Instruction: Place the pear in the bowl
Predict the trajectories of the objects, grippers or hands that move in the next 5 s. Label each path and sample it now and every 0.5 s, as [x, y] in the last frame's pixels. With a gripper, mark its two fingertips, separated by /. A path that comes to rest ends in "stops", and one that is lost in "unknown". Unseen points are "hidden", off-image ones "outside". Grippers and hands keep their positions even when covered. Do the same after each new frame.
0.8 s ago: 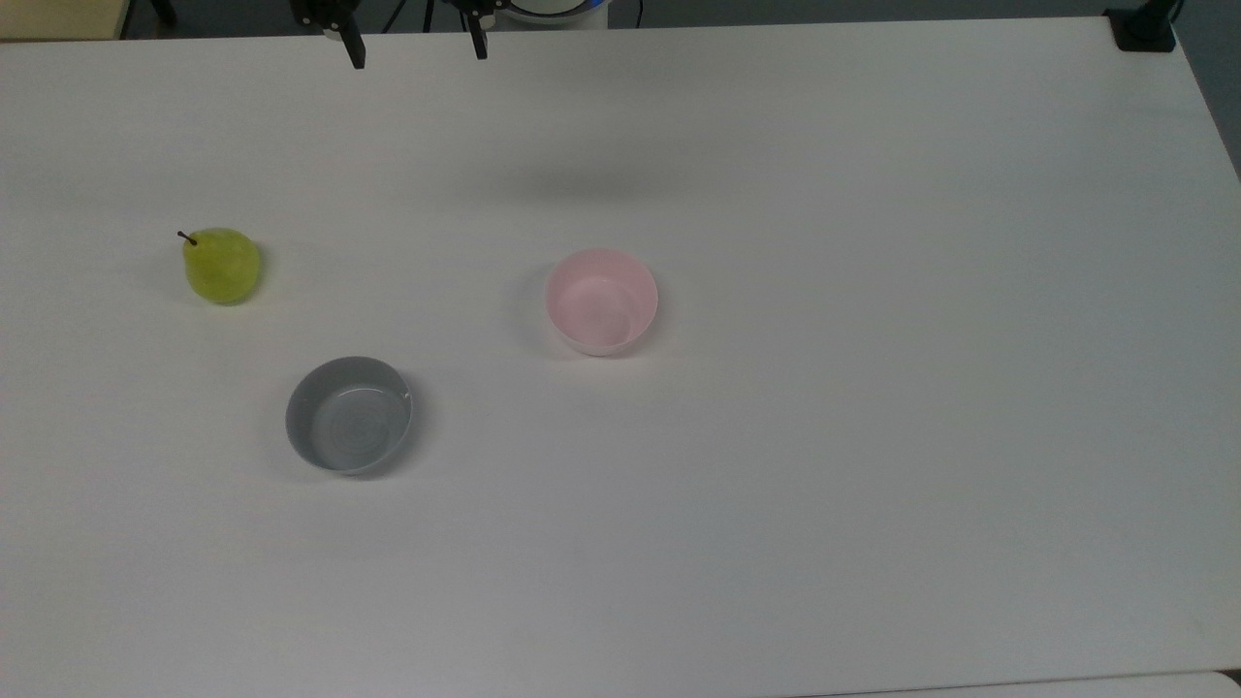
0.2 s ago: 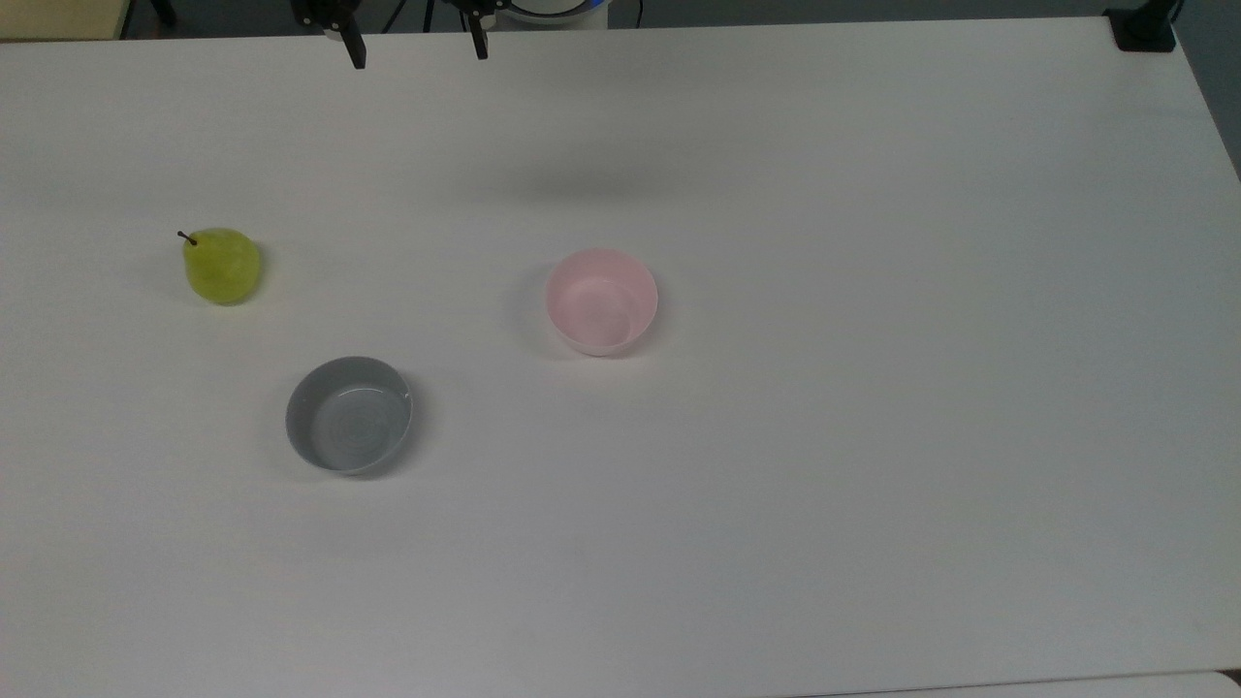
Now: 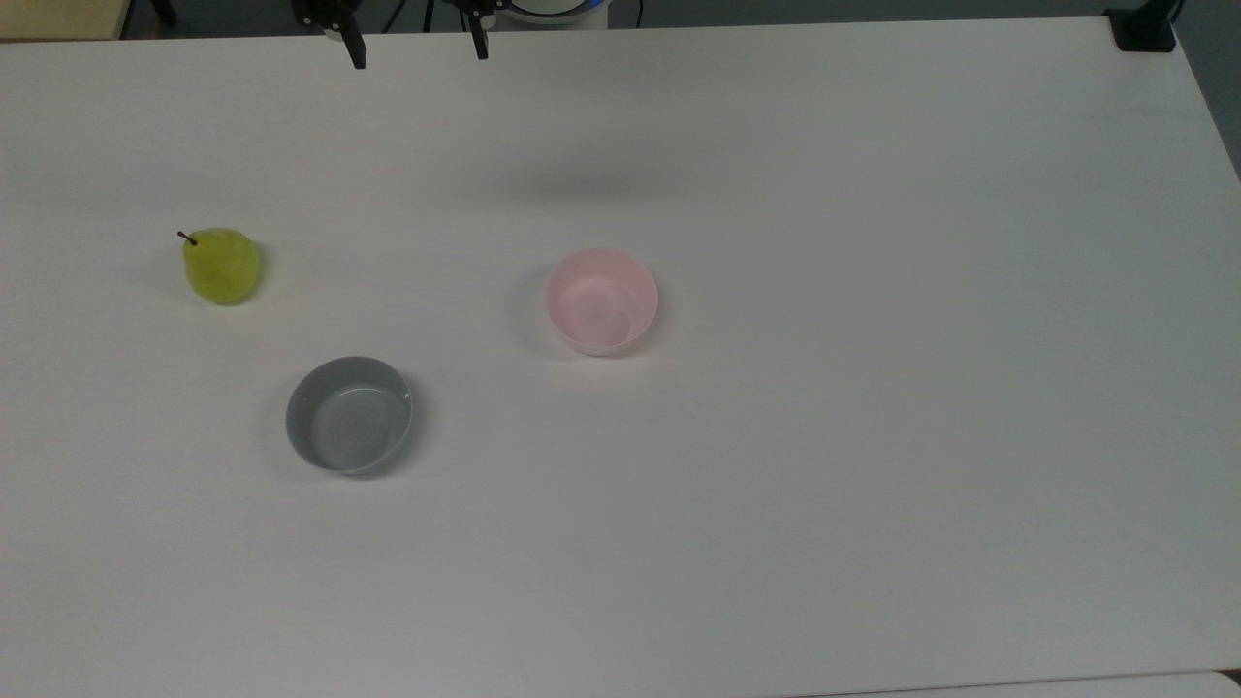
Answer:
green pear: [223, 266] [223, 266] [223, 266] [223, 266] [223, 266] [223, 266] [223, 266] [222, 266] [221, 242] [255, 180] [370, 127]
gripper: [366, 60]/[477, 53] [360, 60]/[471, 52] [222, 56]/[333, 35] [160, 135]/[263, 124] [128, 189]/[223, 189] [146, 227]/[232, 236] [167, 259]/[251, 268] [185, 266]/[245, 272] [185, 261]/[246, 266] [202, 170]/[272, 171] [339, 127]/[414, 126]

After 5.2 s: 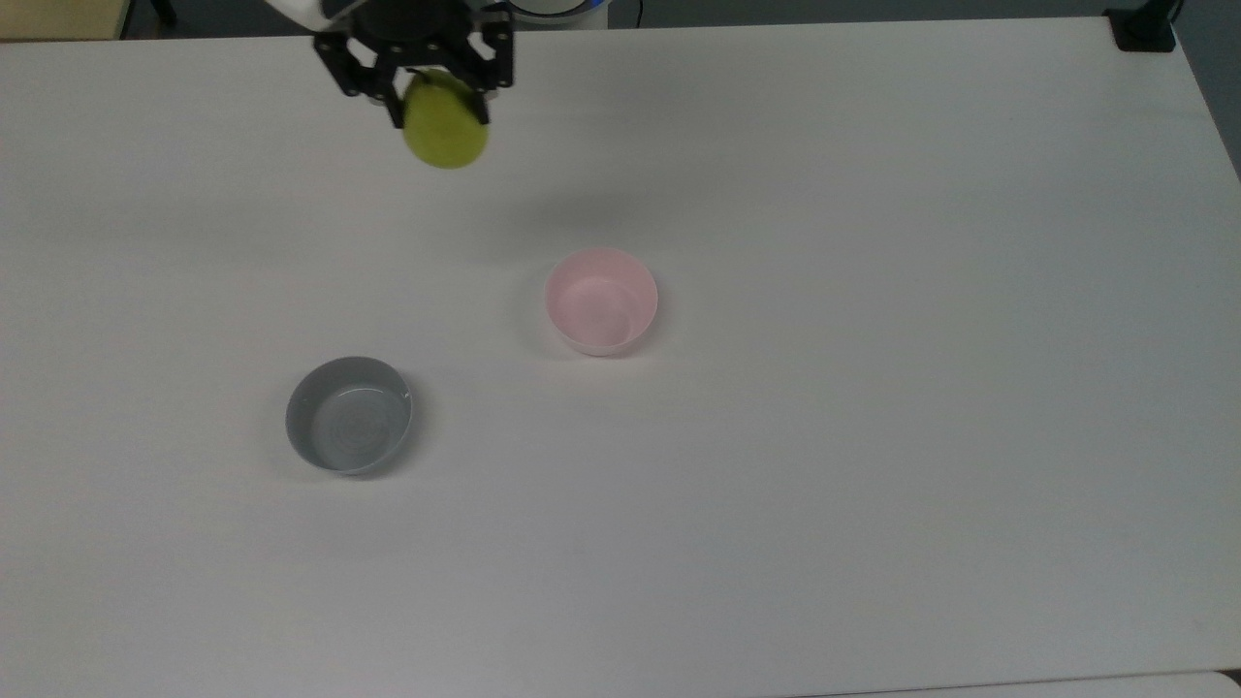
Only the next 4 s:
green pear: [444, 120] [556, 198] [599, 273] [605, 297] stops
gripper: [404, 121]/[479, 117] [522, 203]/[590, 195] [566, 280]/[629, 273] [573, 303]/[633, 296] [566, 307]/[632, 300] [539, 292]/[627, 288] [449, 181]/[548, 186] [363, 80]/[471, 84] [344, 63]/[454, 61]

